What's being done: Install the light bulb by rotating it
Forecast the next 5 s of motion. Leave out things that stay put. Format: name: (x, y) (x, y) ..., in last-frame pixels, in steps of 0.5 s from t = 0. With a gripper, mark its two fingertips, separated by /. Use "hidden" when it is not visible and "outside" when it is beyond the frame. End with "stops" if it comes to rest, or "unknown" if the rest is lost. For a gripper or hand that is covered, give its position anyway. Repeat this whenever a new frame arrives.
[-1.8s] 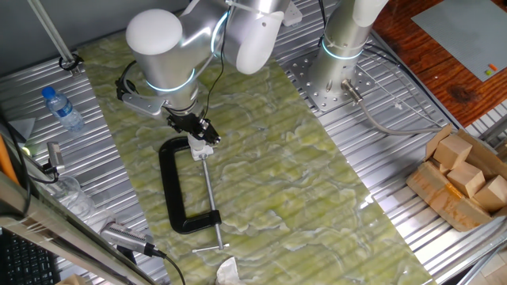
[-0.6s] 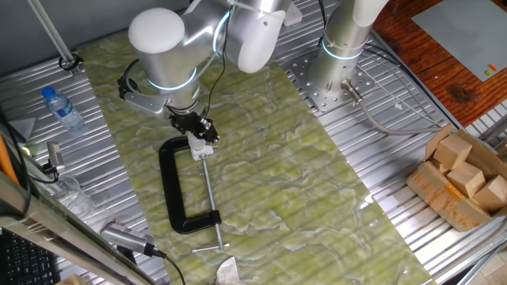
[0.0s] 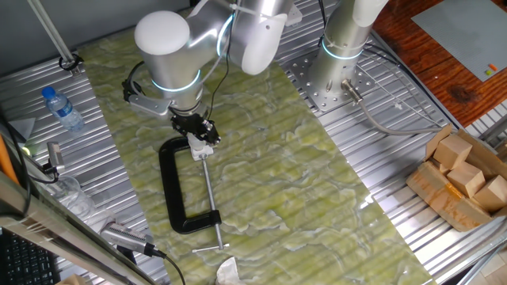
black two-finger gripper: (185, 136)/(212, 147) (185, 137)/(212, 148) (185, 138)/(212, 149) (188, 139)/(207, 147) (190, 139)/(205, 146) (190, 139)/(205, 146) (190, 139)/(205, 146) (190, 138)/(204, 146) (192, 137)/(203, 148) stops

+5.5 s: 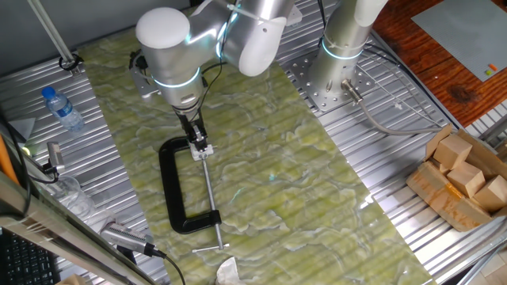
black two-finger gripper: (195, 135)/(200, 150) (190, 132)/(205, 153) (187, 135)/(207, 149) (184, 137)/(209, 144) (181, 140)/(211, 140) (181, 141)/(210, 141) (181, 142)/(209, 141) (184, 142)/(206, 141) (186, 142)/(204, 142) (186, 139)/(203, 144) (188, 137)/(201, 146)

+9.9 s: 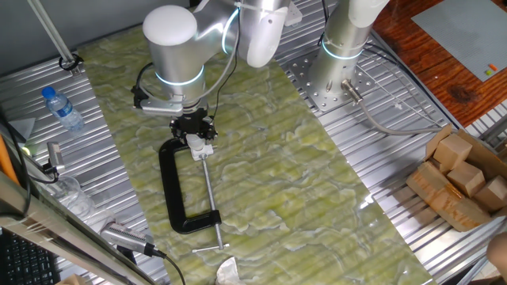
black two-finger gripper: (185, 140)/(207, 140) (186, 140)/(204, 140) (186, 140)/(204, 141) (186, 137)/(203, 142) (187, 136)/(202, 144) (189, 135)/(200, 147) (192, 134)/(199, 149) (191, 133)/(200, 149) (190, 132)/(201, 150) (188, 132)/(204, 149) (184, 132)/(207, 144)

